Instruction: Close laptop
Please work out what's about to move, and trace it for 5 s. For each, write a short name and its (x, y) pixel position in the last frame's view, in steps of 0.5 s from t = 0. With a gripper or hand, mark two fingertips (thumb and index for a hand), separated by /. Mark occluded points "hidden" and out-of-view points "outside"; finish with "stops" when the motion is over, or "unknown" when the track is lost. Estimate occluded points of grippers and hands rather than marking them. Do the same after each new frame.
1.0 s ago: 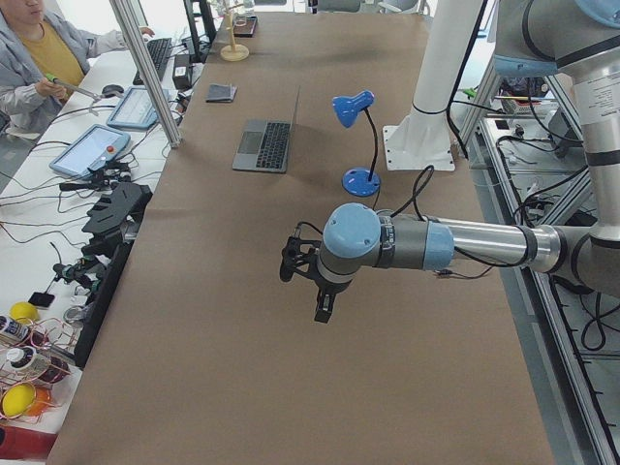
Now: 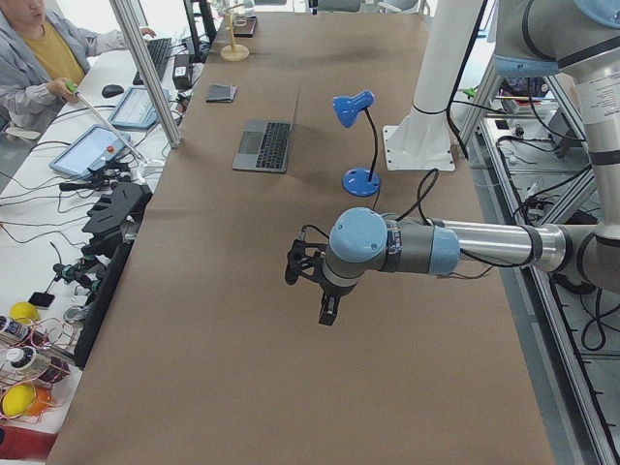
right gripper: (325, 325)/(327, 324) (322, 323)/(325, 323) (320, 322)/(323, 322) (317, 297)/(320, 297) (312, 246)/(315, 246) (309, 196)/(314, 196) (316, 153)/(322, 151) (315, 132)/(321, 129) (307, 132)/(313, 129) (297, 134)/(302, 131) (278, 138)/(284, 135)
left gripper: (313, 14)/(316, 14) (314, 14)/(316, 14) (313, 14)/(316, 14) (313, 19)/(316, 19) (314, 29)/(316, 29) (315, 41)/(318, 41) (321, 58)/(325, 58) (321, 73)/(325, 73) (313, 84)/(317, 84) (298, 82)/(301, 82) (278, 86)/(282, 86)
hand on the left: (72, 83)/(77, 91) (80, 68)/(87, 68) (99, 77)/(106, 72) (112, 91)/(119, 85) stops

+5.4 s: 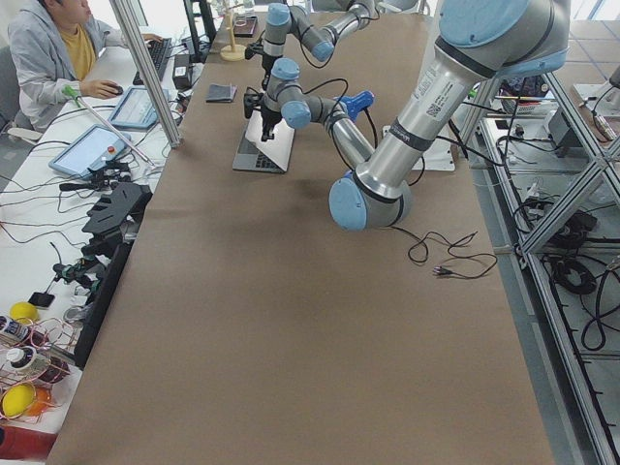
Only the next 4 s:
right gripper: (264, 140)/(270, 139) (256, 150)/(262, 148) (252, 155)/(256, 153) (254, 150)/(258, 150) (270, 216)/(274, 216) (287, 290)/(291, 290) (299, 340)/(303, 340) (302, 349)/(306, 349) (304, 357)/(308, 357)
left gripper: (264, 88)/(268, 88) (256, 101)/(260, 101) (252, 100)/(256, 100) (259, 66)/(263, 66) outside outside outside outside outside

